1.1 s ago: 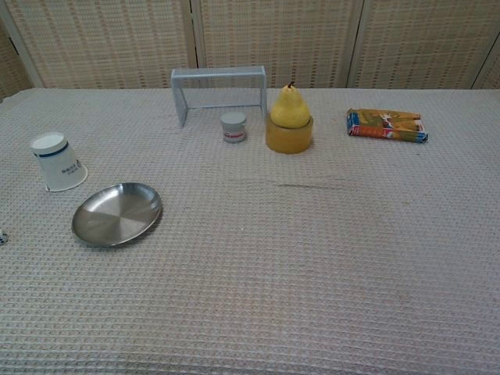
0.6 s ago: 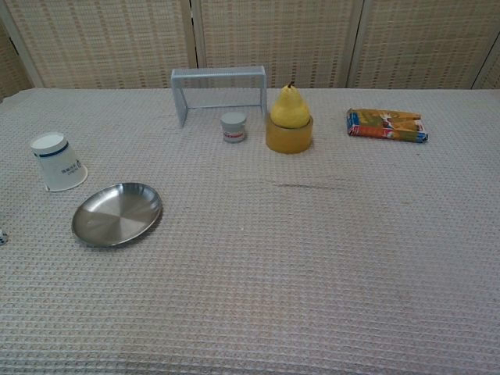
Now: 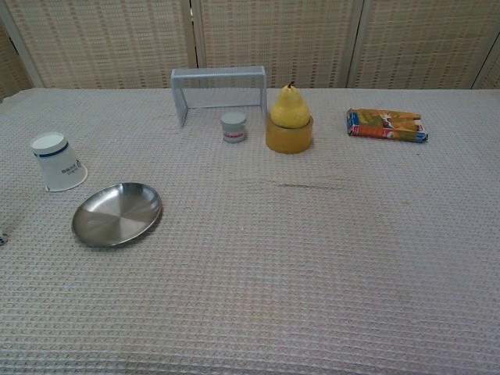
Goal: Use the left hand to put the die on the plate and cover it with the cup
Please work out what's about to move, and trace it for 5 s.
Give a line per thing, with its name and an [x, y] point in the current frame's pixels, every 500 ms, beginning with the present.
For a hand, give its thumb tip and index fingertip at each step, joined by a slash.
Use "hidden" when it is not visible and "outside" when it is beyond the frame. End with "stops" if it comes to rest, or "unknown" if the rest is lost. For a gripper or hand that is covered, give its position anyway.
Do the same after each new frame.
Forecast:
white die: [2, 237] [2, 237] [2, 237] [1, 238] [23, 213] [106, 191] [116, 204] [126, 207] stops
left robot hand: outside [0, 245]/[12, 219] [0, 244]/[5, 226] [0, 245]/[4, 232] [21, 221]/[29, 207] [107, 197]/[113, 185] [111, 207]/[121, 192] [81, 164]/[98, 125] [53, 149]/[74, 102] [48, 163]/[68, 125] [54, 163]/[69, 136]

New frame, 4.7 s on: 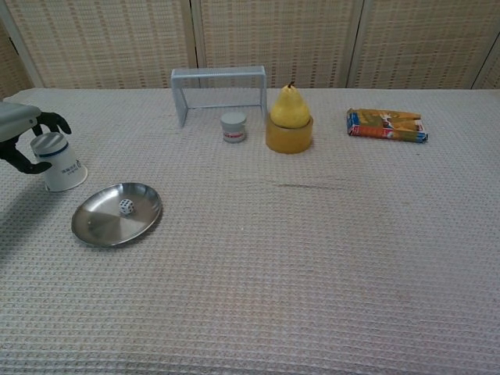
white die: [127, 207] [127, 207] [127, 207] hidden hidden hidden [114, 219] hidden hidden hidden hidden
white paper cup: [59, 163] [61, 163] [93, 165] [115, 188] [95, 189] [100, 189] [106, 189] [95, 186] [92, 189] stops
round metal plate: [117, 214] [117, 214] [117, 214] [117, 214] [111, 210] [109, 210] [107, 210] [106, 208] [104, 207] [102, 207] [97, 205]
left robot hand: [52, 165]/[70, 133] [55, 162]/[69, 137] [83, 163]/[101, 138] [105, 188]/[124, 161] [88, 191]/[107, 165] [91, 189]/[111, 163] [97, 188]/[117, 162] [87, 187]/[106, 162] [85, 189]/[105, 164] stops

